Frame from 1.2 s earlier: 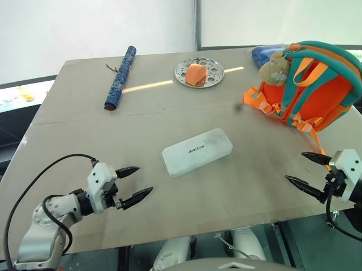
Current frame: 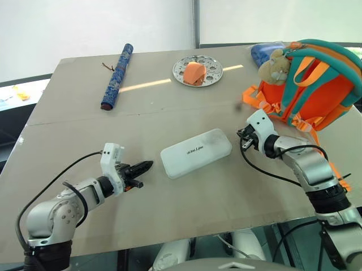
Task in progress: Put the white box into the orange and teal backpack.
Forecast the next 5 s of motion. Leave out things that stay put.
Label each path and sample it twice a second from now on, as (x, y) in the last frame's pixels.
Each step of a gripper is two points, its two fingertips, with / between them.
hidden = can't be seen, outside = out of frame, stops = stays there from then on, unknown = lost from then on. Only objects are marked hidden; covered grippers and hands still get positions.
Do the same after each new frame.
white box: (197, 153) (195, 159) (198, 163) (195, 164) (190, 163) (191, 153) (190, 128) (196, 113) (194, 110) (178, 106) (162, 101)
orange and teal backpack: (310, 86) (310, 86) (305, 84) (307, 84) (310, 86) (313, 87) (328, 91) (333, 93) (325, 89) (304, 88) (264, 96)
beige plush keychain: (274, 69) (273, 69) (268, 68) (270, 69) (273, 70) (277, 70) (294, 73) (300, 74) (290, 69) (266, 63) (228, 83)
left gripper: (153, 162)/(152, 161) (161, 159)/(159, 157) (156, 154)/(152, 156) (169, 158)/(165, 161) (184, 161)/(179, 164) (184, 153)/(180, 157) (183, 128)/(180, 133) (188, 114)/(185, 119) (187, 112)/(183, 117) (173, 108)/(170, 113) (158, 105)/(156, 110)
right gripper: (237, 133)/(240, 132) (230, 152)/(233, 150) (232, 158)/(235, 156) (229, 157)/(232, 156) (226, 154)/(229, 152) (230, 142)/(242, 134) (263, 127)/(291, 119) (301, 111)/(335, 110) (298, 92)/(319, 93) (276, 74)/(280, 75) (242, 86)/(244, 86)

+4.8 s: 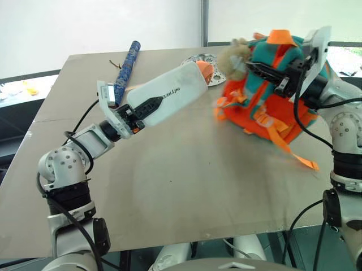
white box: (167, 94) (155, 113) (174, 113) (222, 111) hidden hidden hidden hidden hidden hidden hidden
orange and teal backpack: (274, 88) (251, 108) (255, 109) (258, 112) (256, 119) (253, 116) (249, 113) (247, 111) (249, 104) (251, 97) (254, 95)
beige plush keychain: (234, 60) (218, 117) (224, 119) (206, 123) (201, 124) (204, 122) (209, 118) (212, 115) (200, 116) (188, 117) (187, 122)
left gripper: (163, 97)/(161, 103) (151, 118)/(149, 121) (167, 120)/(166, 118) (214, 120)/(212, 117) (243, 113)/(241, 110) (232, 117)/(229, 115) (220, 121)/(216, 120) (208, 124)/(204, 125) (196, 123)/(193, 123) (185, 122)/(182, 121) (184, 126)/(179, 122)
right gripper: (246, 64)/(249, 65) (236, 119)/(238, 117) (240, 122)/(242, 120) (229, 128)/(231, 126) (222, 134)/(225, 132) (225, 131)/(228, 129) (228, 128)/(231, 126) (230, 125)/(232, 123) (249, 113)/(251, 111) (267, 102)/(270, 99) (271, 105)/(280, 99)

